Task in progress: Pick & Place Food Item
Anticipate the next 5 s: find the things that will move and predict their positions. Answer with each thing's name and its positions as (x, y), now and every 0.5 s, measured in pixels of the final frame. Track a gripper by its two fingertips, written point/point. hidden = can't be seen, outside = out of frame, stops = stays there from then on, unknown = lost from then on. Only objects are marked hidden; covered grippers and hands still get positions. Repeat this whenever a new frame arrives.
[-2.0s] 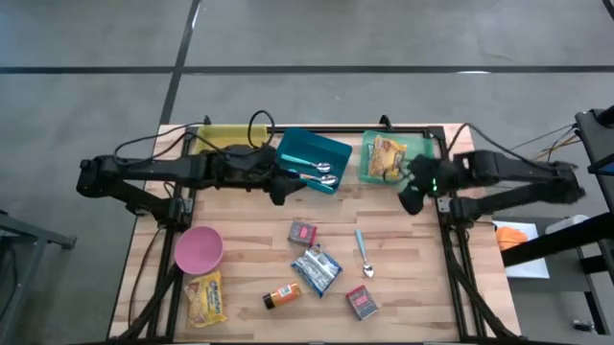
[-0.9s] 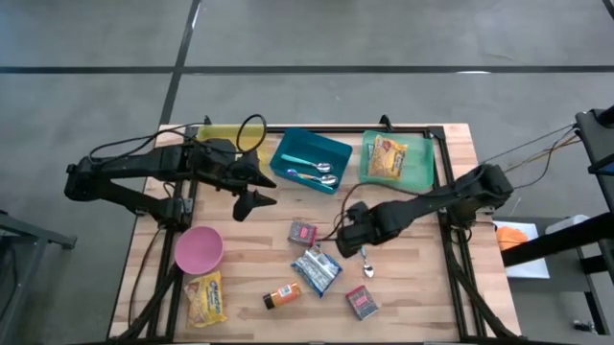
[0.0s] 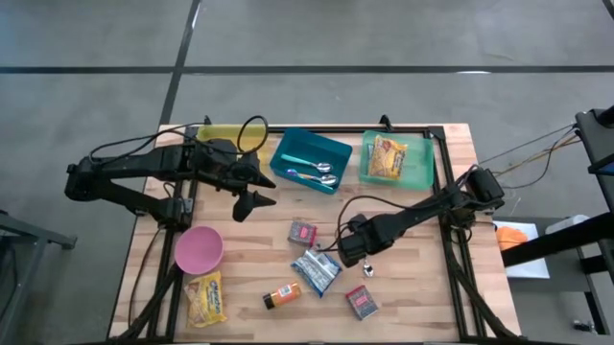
spoon with light blue handle: (364, 254) (363, 251) (362, 250) (359, 239) (351, 219) (337, 171) (334, 162) (333, 164) (333, 166) (331, 171) (329, 180)
robot's left gripper: (276, 187)/(276, 203) (276, 187)/(276, 203) (276, 187)/(276, 203) (275, 186)/(278, 199) (294, 195)/(300, 202) (286, 177)/(290, 186) (279, 175)/(284, 184) stops
robot's right gripper: (359, 250)/(366, 246) (360, 252)/(366, 249) (363, 251)/(363, 250) (353, 243)/(354, 242) (346, 217)/(347, 216) (333, 172)/(334, 171) (321, 151)/(322, 150) (317, 161)/(317, 160) (329, 166)/(330, 166) (329, 170)/(329, 169) (326, 182)/(326, 181)

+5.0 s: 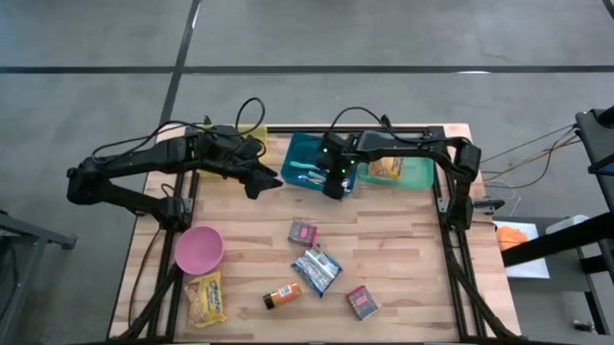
robot's left gripper: (277, 175)/(282, 184) (277, 176)/(282, 185) (276, 176)/(282, 185) (276, 176)/(282, 185) (276, 176)/(282, 185) (276, 176)/(282, 186) (276, 185)/(277, 200) (287, 206)/(283, 223) (291, 213)/(283, 235) (293, 209)/(287, 232) (294, 218)/(288, 239)
robot's right gripper: (326, 182)/(326, 181) (328, 184)/(328, 183) (322, 187)/(322, 186) (325, 187)/(325, 186) (326, 188)/(326, 186) (323, 192)/(328, 182) (324, 182)/(329, 170) (337, 196)/(343, 185) (345, 200)/(353, 190) (344, 209)/(350, 197) (344, 220)/(349, 207)

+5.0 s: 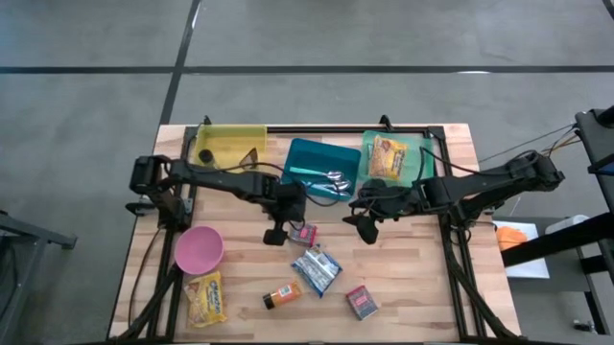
spice tin with pink lid: (302, 234) (303, 234) (304, 234) (304, 234) (305, 234) (305, 234) (305, 234) (306, 234) (305, 229) (302, 220) (304, 188)
robot's left gripper: (294, 218)/(288, 239) (299, 220)/(293, 241) (299, 221)/(292, 242) (295, 222)/(289, 243) (296, 220)/(290, 242) (301, 219)/(296, 241) (303, 221)/(297, 242) (302, 222)/(297, 242) (303, 223)/(298, 241) (296, 216)/(294, 233) (298, 182)/(302, 199)
robot's right gripper: (344, 220)/(349, 207) (343, 220)/(348, 207) (343, 220)/(348, 207) (343, 220)/(348, 207) (343, 220)/(348, 207) (343, 220)/(348, 207) (342, 219)/(348, 207) (342, 219)/(348, 207) (342, 219)/(347, 207) (341, 219)/(346, 207) (339, 185)/(347, 183)

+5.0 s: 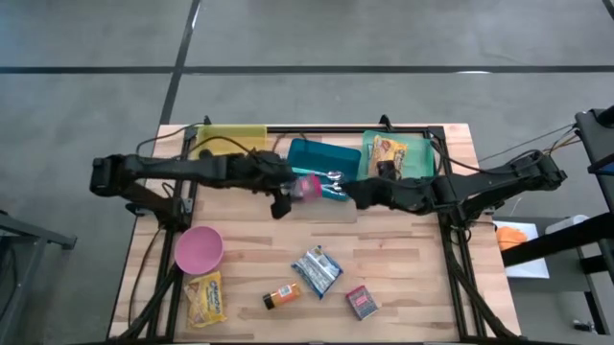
spice tin with pink lid: (304, 188) (310, 166) (312, 196) (308, 202) (308, 190) (309, 166) (310, 142) (311, 133) stops
robot's left gripper: (298, 182)/(302, 199) (301, 161)/(309, 178) (306, 189)/(303, 206) (302, 199)/(296, 210) (308, 173)/(296, 185) (299, 124)/(310, 140) (301, 126)/(311, 146) stops
robot's right gripper: (339, 185)/(347, 183) (342, 168)/(350, 169) (337, 184)/(343, 170) (333, 204)/(332, 183) (335, 176)/(339, 158) (336, 147)/(349, 140) (327, 133)/(337, 133) (322, 139)/(329, 138) (318, 143)/(326, 141) (317, 144)/(332, 141) (314, 139)/(330, 139)

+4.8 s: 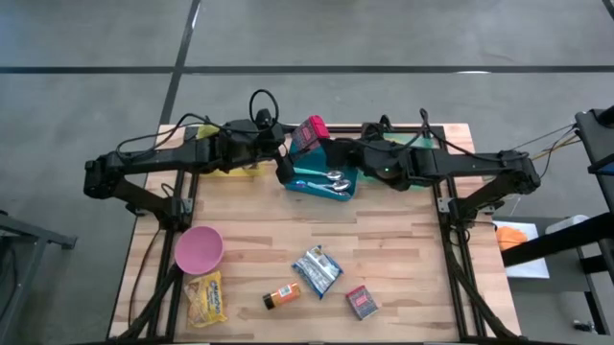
spice tin with pink lid: (310, 134) (311, 135) (312, 134) (313, 132) (314, 137) (317, 164) (319, 191) (313, 195) (306, 199) stops
robot's left gripper: (300, 129)/(309, 149) (302, 131)/(310, 151) (302, 131)/(310, 151) (303, 130)/(312, 150) (304, 129)/(313, 152) (301, 144)/(305, 169) (298, 167)/(296, 190) (305, 179)/(300, 202) (309, 190)/(304, 212) stops
robot's right gripper: (320, 139)/(337, 140) (313, 134)/(329, 135) (308, 137)/(325, 138) (312, 137)/(322, 137) (313, 137)/(321, 135) (322, 170)/(326, 162) (324, 198)/(324, 188) (316, 205)/(316, 194) (309, 206)/(309, 196) stops

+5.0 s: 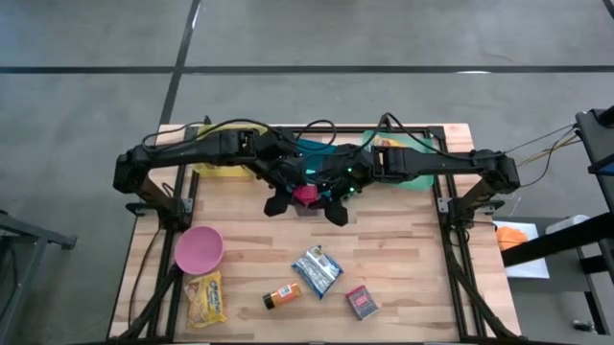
spice tin with pink lid: (306, 200) (302, 202) (272, 158) (245, 124) (231, 131) (229, 136) (227, 142) (225, 149) (223, 158) stops
robot's left gripper: (307, 193)/(303, 207) (303, 194)/(300, 208) (282, 154)/(284, 167) (235, 113)/(246, 120) (222, 125)/(235, 128) (214, 126)/(227, 127) (211, 131)/(224, 131) (222, 147)/(235, 148) (218, 157)/(230, 158) stops
robot's right gripper: (309, 207)/(309, 197) (309, 212)/(309, 193) (324, 187)/(328, 167) (353, 169)/(360, 148) (367, 168)/(375, 148) (367, 172)/(376, 154) stops

